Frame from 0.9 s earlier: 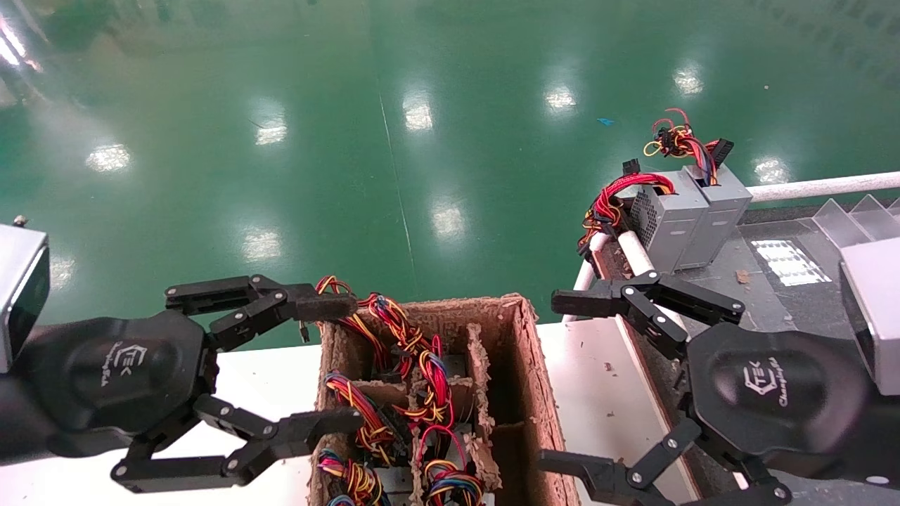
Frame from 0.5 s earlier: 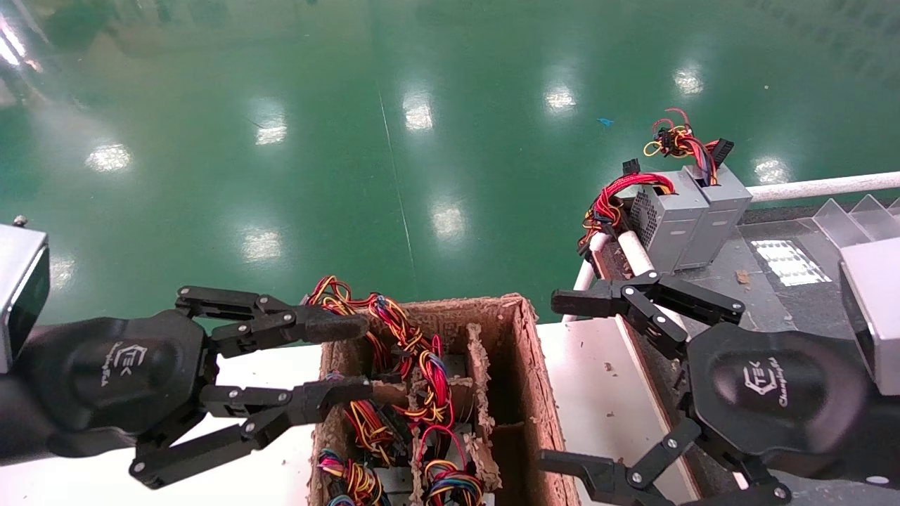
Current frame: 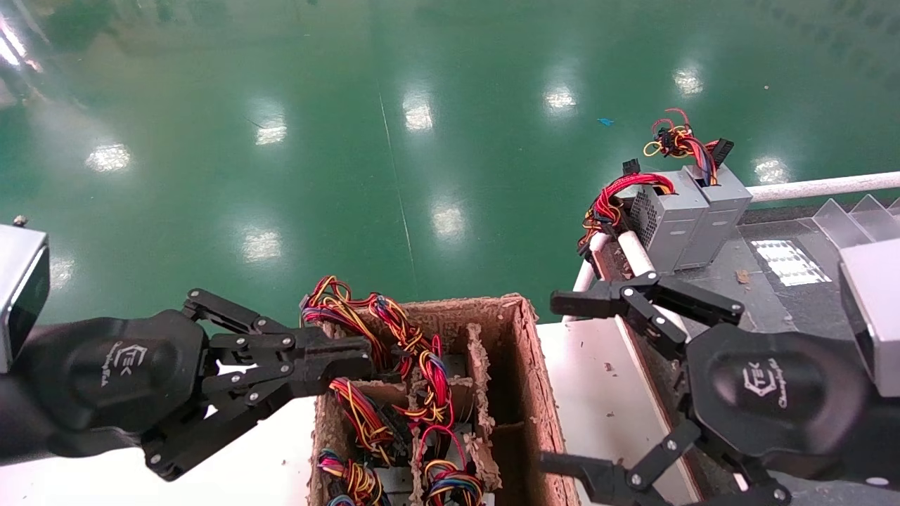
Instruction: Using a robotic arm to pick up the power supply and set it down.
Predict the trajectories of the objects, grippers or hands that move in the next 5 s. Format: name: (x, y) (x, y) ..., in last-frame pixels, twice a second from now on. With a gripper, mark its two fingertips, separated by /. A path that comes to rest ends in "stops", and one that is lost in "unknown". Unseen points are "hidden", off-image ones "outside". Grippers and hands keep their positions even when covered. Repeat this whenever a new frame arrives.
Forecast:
grey power supply with coloured cables: hidden hidden hidden hidden hidden hidden hidden (643, 298) (716, 283) (772, 267) (760, 248)
robot's left gripper: (372, 369)/(371, 344) (373, 360)/(372, 352) (372, 372)/(370, 341) (365, 405)/(361, 315) (351, 435)/(346, 295) (346, 444)/(341, 290) stops
robot's right gripper: (563, 466)/(567, 344) outside/(511, 442) outside outside outside outside (542, 359)/(544, 346) (731, 175)/(736, 165) (830, 148)/(837, 141) (843, 147)/(851, 141) (817, 123)/(824, 118)

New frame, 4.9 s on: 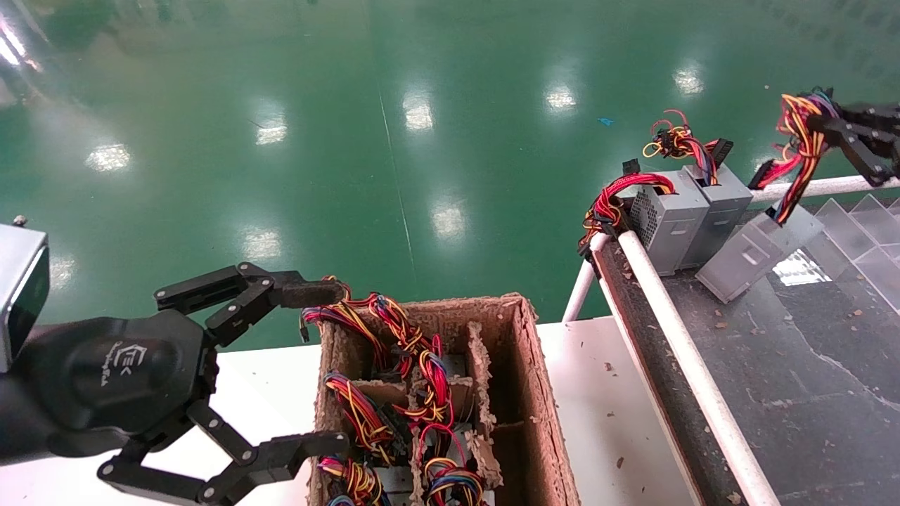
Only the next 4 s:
grey power supply with coloured cables: (759, 252) (761, 233) (761, 195) (757, 212) stops
robot's right gripper: (823, 129)/(830, 124) (796, 98)/(802, 93) (789, 79)/(796, 74) (772, 92)/(780, 86) (755, 90)/(775, 77) (718, 102)/(758, 71) (668, 149)/(711, 101) (611, 251)/(640, 182) (571, 445)/(576, 326)

